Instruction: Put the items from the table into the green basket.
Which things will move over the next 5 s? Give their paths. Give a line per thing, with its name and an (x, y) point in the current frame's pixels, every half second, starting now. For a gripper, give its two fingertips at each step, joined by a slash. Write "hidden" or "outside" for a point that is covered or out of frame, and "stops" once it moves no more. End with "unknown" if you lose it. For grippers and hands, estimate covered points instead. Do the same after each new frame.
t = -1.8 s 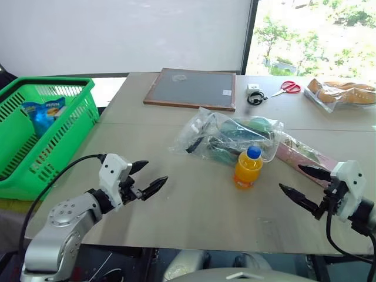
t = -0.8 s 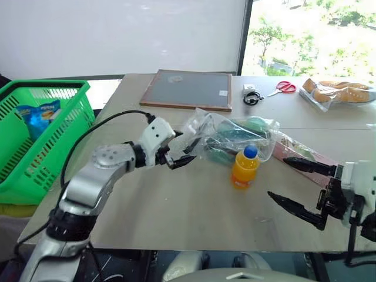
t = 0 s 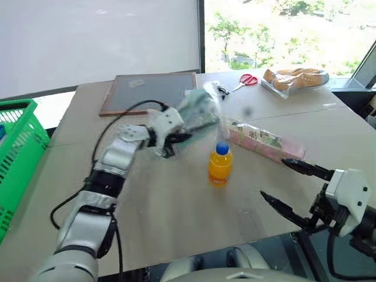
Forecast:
clear plastic bag with teal mask: (187, 120) (145, 133) (127, 137) (135, 134) (129, 136) (136, 134) stops
long pink box: (264, 142) (276, 146) (280, 147) (289, 151) (281, 148) (290, 152) (278, 105) (250, 70) (214, 88) (157, 78) (81, 46)
orange juice bottle with blue cap: (220, 164) (233, 166) (238, 166) (245, 167) (239, 167) (245, 167) stops
left gripper: (188, 129)/(193, 135) (151, 124)/(162, 136) (167, 129)/(181, 148) (193, 119)/(208, 143) (201, 121)/(212, 148) (197, 130)/(211, 159) (202, 121)/(219, 143) (209, 110)/(227, 123) (212, 95)/(228, 104) (169, 73)/(183, 79) (86, 41)/(98, 43)
right gripper: (281, 160)/(260, 190) (276, 148)/(258, 176) (293, 142)/(276, 164) (305, 141)/(288, 159) (314, 139)/(297, 155) (305, 153)/(295, 168) (289, 124)/(278, 133) (264, 106)/(251, 114) (240, 126)/(226, 139) (236, 124)/(223, 146) (242, 108)/(230, 140)

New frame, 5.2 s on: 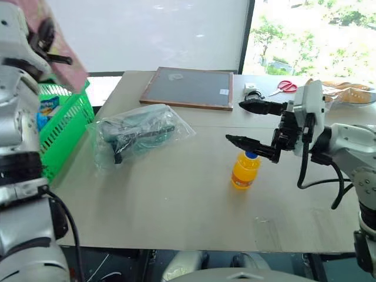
clear plastic bag with teal mask: (136, 134) (134, 134) (130, 136) (126, 138) (122, 140) (114, 145) (104, 148) (97, 151) (96, 152) (101, 149) (118, 138)
long pink box: (41, 29) (4, 89) (14, 122) (27, 121) (40, 120) (28, 125) (14, 130) (5, 133) (4, 133) (11, 129) (33, 116)
orange juice bottle with blue cap: (246, 167) (244, 167) (241, 167) (238, 166) (234, 166) (230, 165) (225, 164) (221, 163) (212, 152) (161, 109) (24, 35)
left gripper: (36, 21)/(50, 19) (0, 61)/(2, 57) (30, 97)/(33, 98) (104, 120)/(112, 130) (179, 142)/(190, 162) (212, 159)/(218, 183) (224, 160)/(228, 184) (227, 163)/(231, 182) (218, 154)/(223, 169) (166, 112)/(177, 122) (26, 39)/(43, 40)
right gripper: (239, 104)/(226, 136) (227, 109)/(216, 143) (234, 117)/(225, 152) (254, 124)/(244, 156) (274, 131)/(262, 160) (283, 155)/(272, 187) (293, 152)/(280, 181) (303, 127)/(294, 151) (294, 123)/(294, 152) (266, 115)/(265, 145) (217, 75)/(210, 105)

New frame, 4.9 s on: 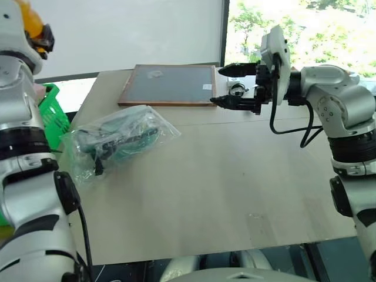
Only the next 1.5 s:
clear plastic bag with teal mask: (117, 139) (120, 137) (129, 134) (132, 135)
long pink box: (32, 116) (35, 115) hidden (55, 112)
orange juice bottle with blue cap: (28, 21) (8, 93) hidden hidden
left gripper: (31, 25)/(48, 25) (5, 97)/(25, 98) (31, 72)/(61, 71) (103, 68)/(136, 73)
right gripper: (218, 71)/(210, 99) (212, 92)/(211, 126) (228, 92)/(223, 124) (241, 93)/(231, 121)

